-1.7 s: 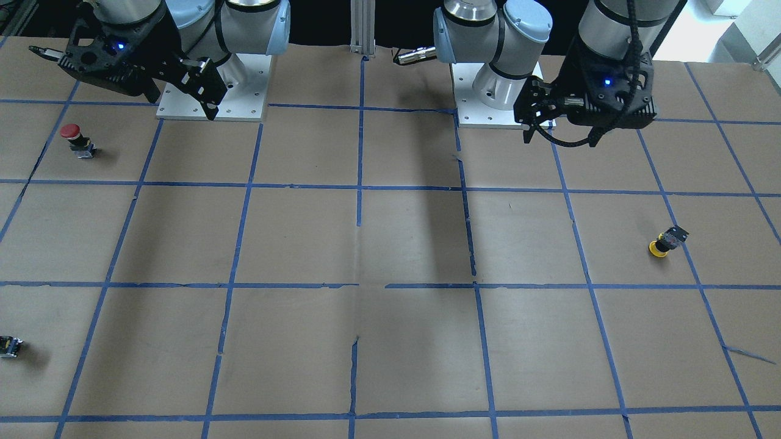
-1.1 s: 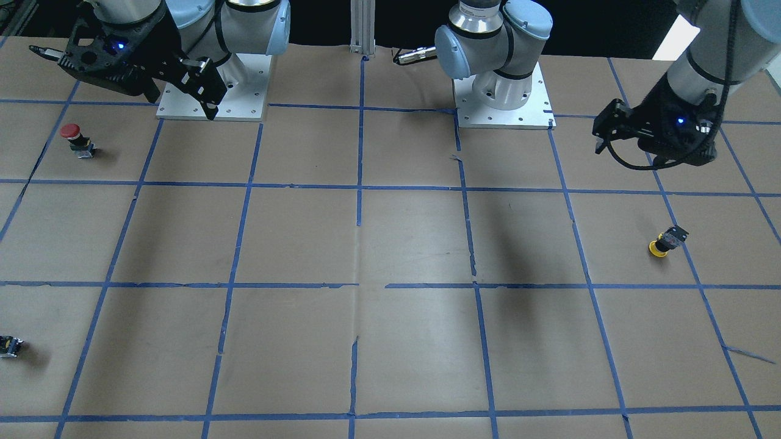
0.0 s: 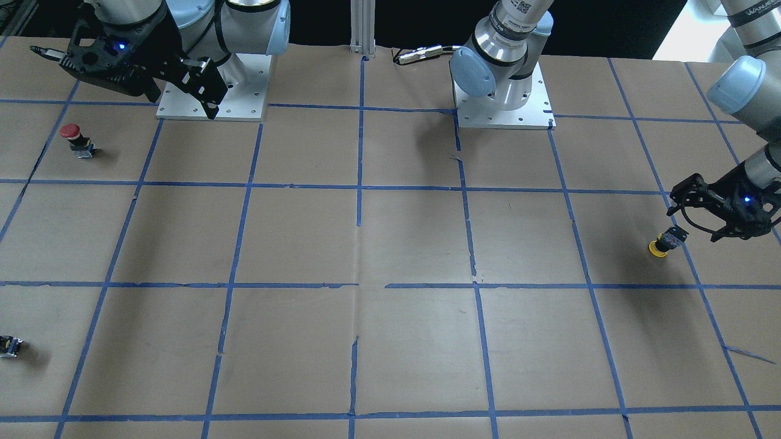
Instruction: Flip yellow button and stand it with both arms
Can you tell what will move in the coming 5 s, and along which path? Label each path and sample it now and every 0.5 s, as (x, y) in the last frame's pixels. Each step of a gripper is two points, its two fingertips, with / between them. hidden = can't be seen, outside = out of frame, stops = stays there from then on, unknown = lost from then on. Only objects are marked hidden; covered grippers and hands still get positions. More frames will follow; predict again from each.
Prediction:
yellow push button: (668, 241) (668, 241) (668, 241) (668, 241) (670, 241) (662, 236) (623, 216) (574, 204) (516, 197) (401, 124) (359, 82)
robot's left gripper: (709, 237)/(668, 213) (693, 243)/(655, 218) (695, 249)/(657, 226) (686, 248)/(652, 226) (677, 245)/(659, 233) (683, 242)/(666, 232) (649, 220)/(633, 209) (575, 202)/(559, 189) (472, 185)/(456, 169) (397, 128)/(385, 108) (367, 77)/(360, 50)
robot's right gripper: (212, 115)/(160, 99) (212, 114)/(160, 99) (213, 114)/(160, 98) (213, 112)/(161, 96) (213, 112)/(161, 96) (231, 112)/(182, 98) (252, 112)/(211, 95) (260, 92)/(234, 72) (262, 81)/(250, 59) (266, 97)/(266, 68) (259, 107)/(268, 70)

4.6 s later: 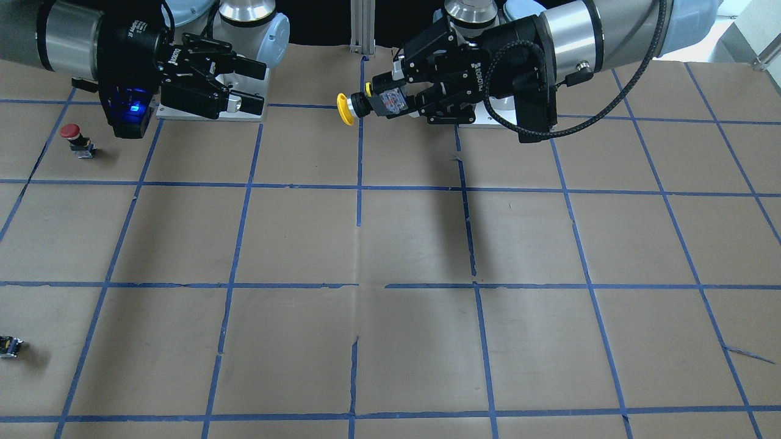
yellow push button: (372, 105) (355, 76) (338, 47) (335, 45) (333, 43) (331, 41) (330, 40) (330, 39) (325, 40) (319, 42) (307, 50)
robot's left gripper: (386, 113)/(375, 91) (363, 72)/(357, 44) (347, 57)/(342, 28) (345, 58)/(340, 29) (342, 59)/(337, 29) (340, 53)/(335, 23) (340, 51)/(335, 21) (340, 51)/(335, 21) (340, 49)/(336, 18) (348, 55)/outside (357, 52)/outside
robot's right gripper: (264, 103)/(266, 72) (257, 106)/(268, 67) (256, 84)/(269, 40) (280, 59)/(288, 16) (286, 66)/(296, 21) (300, 65)/(307, 19) (299, 63)/(308, 15) (306, 60)/(313, 22) (312, 51)/(316, 30) (310, 51)/(314, 30) (289, 68)/(294, 47)

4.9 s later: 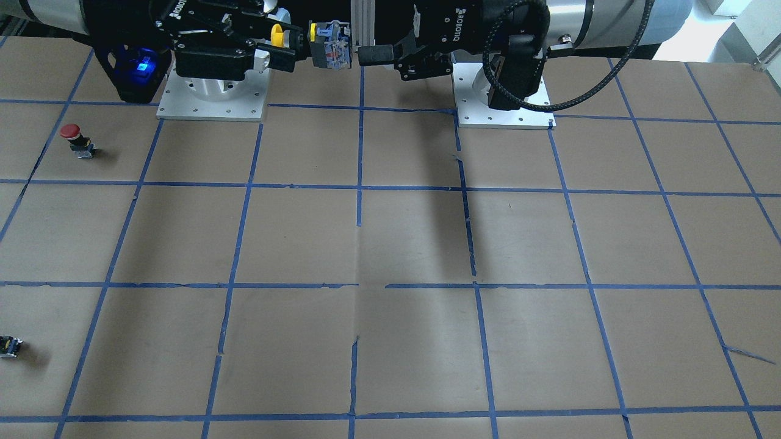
yellow push button: (314, 43) (281, 78) (223, 103) (147, 122) (77, 142) (61, 168) (45, 193) (29, 218) (35, 221) (41, 223) (47, 225)
robot's left gripper: (356, 54)/outside (364, 63)/(351, 7) (399, 121)/(367, 86) (463, 157)/(415, 149) (568, 146)/(510, 145) (566, 142)/(506, 140) (545, 146)/(486, 140) stops
robot's right gripper: (297, 61)/(302, 40) (265, 97)/(263, 82) (213, 108)/(199, 102) (133, 115)/(112, 118) (72, 147)/(49, 158) (50, 168)/(30, 183) (37, 195)/(22, 212) (37, 204)/(26, 221) (44, 205)/(35, 222) (51, 207)/(42, 224) (53, 208)/(44, 226)

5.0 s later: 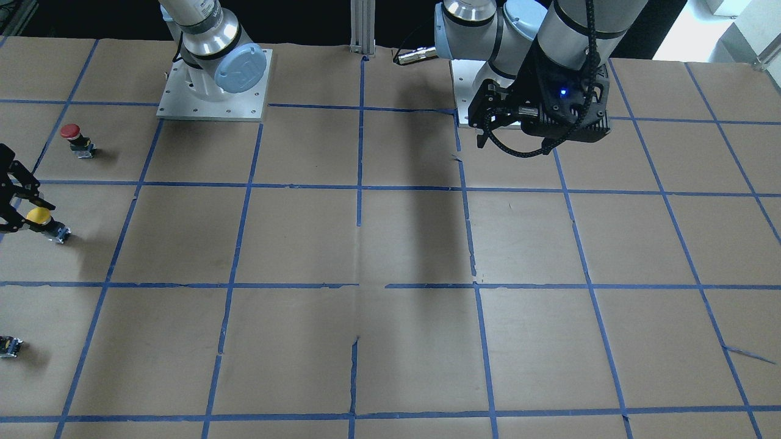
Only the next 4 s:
robot's right gripper: (53, 208)/(45, 226) (55, 204)/(43, 229) (42, 188)/(14, 226) (50, 149)/(6, 183) (106, 126)/(54, 138) (181, 113)/(130, 109) (236, 86)/(184, 79) (235, 86)/(183, 79) (220, 99)/(166, 89)

